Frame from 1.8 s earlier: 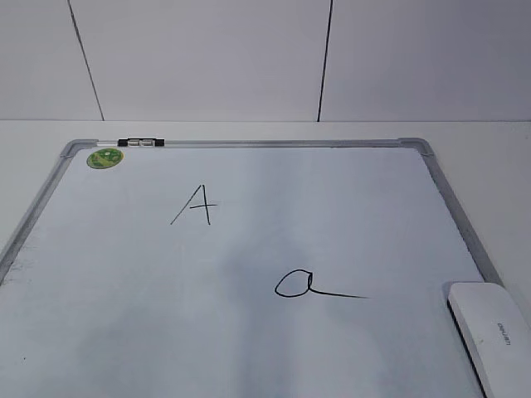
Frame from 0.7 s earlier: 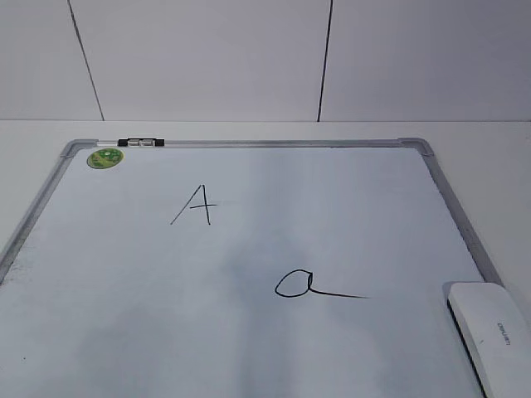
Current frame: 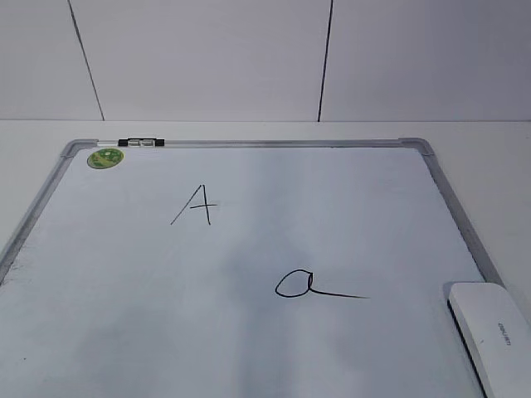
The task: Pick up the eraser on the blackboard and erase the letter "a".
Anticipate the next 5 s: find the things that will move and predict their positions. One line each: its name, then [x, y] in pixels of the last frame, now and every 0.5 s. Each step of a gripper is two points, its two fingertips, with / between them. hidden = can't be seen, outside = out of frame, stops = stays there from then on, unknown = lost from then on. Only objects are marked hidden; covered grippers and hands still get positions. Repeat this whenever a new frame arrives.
robot's right gripper: outside outside outside outside outside outside [518, 298]/outside outside [518, 324]/outside [500, 332]/outside [485, 340]/outside

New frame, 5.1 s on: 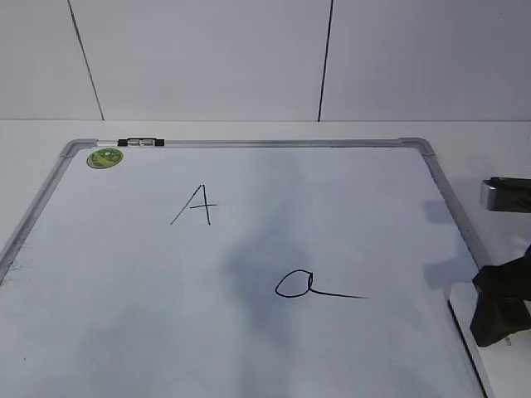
robot's right gripper: [483, 344]/outside [480, 343]/outside [478, 342]/outside [472, 296]/outside [483, 299]/outside [478, 292]/outside [483, 307]/outside [484, 316]/outside [489, 322]/outside [500, 333]/outside [484, 317]/outside

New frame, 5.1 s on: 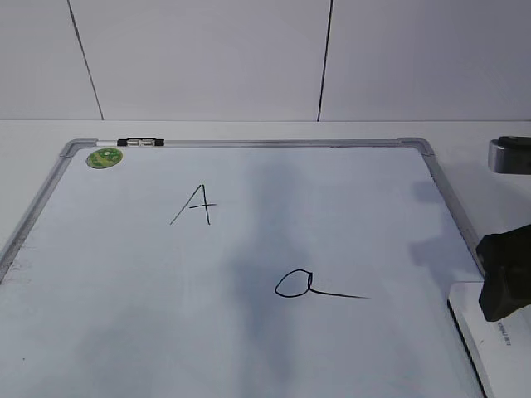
robot's right gripper: [488, 315]/outside [483, 314]/outside [476, 327]/outside [466, 334]/outside [474, 340]/outside [478, 361]/outside [469, 347]/outside [468, 349]/outside [468, 348]/outside [469, 348]/outside [469, 355]/outside

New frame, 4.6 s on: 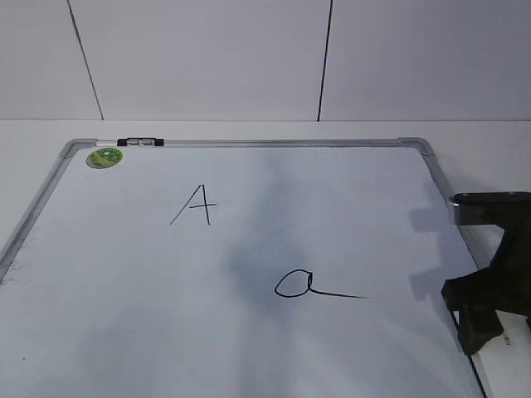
white rectangular eraser: [500, 349] [500, 349] [500, 349] [500, 349] [504, 346] [518, 332] [529, 324] [526, 316] [508, 279] stops
robot's left gripper: outside outside outside outside outside outside outside outside outside [19, 184]/[43, 185] [45, 202]/[87, 207]
robot's right gripper: [469, 353]/outside [469, 355]/outside [470, 355]/outside [470, 354]/outside [471, 352]/outside [485, 330]/outside [506, 327]/outside [505, 326]/outside [473, 281]/outside [477, 279]/outside [476, 278]/outside

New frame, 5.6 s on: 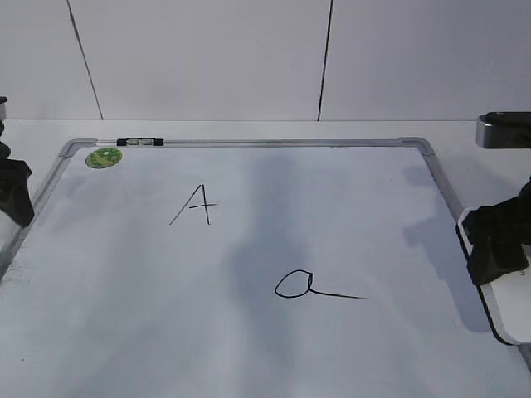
white rectangular eraser: [510, 275] [510, 275] [510, 274] [509, 274] [506, 275] [504, 275] [467, 272] [396, 270] [352, 287] [320, 303] [323, 301]
robot's left gripper: [38, 190]/[85, 192] [52, 198]/[81, 197] [60, 208]/[78, 208] [63, 212]/[77, 212] [68, 213]/[73, 213] stops
robot's right gripper: [477, 278]/outside [476, 277]/outside [476, 277]/outside [476, 276]/outside [476, 276]/outside [476, 276]/outside [443, 284]/[497, 274] [363, 271]/[410, 254] [320, 296]/[362, 275] [279, 317]/[319, 288] [286, 312]/[325, 283]

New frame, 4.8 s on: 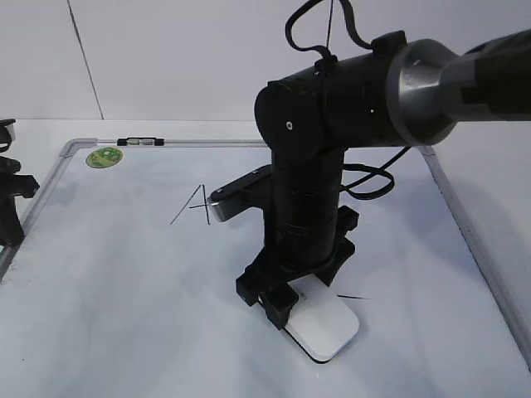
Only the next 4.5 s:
white rectangular eraser: [309, 313] [342, 283] [329, 298] [307, 317] [324, 295] [355, 256] [386, 217] [408, 209] [425, 221] [442, 233]
robot's right gripper: [274, 323]/[313, 291] [312, 291]/[350, 267] [318, 288]/[356, 264] [259, 345]/[297, 307] [324, 284]/[362, 260] [339, 273]/[378, 252] [334, 215]/[374, 200] [427, 227]/[474, 220] [427, 219]/[476, 218] [425, 231]/[474, 231]

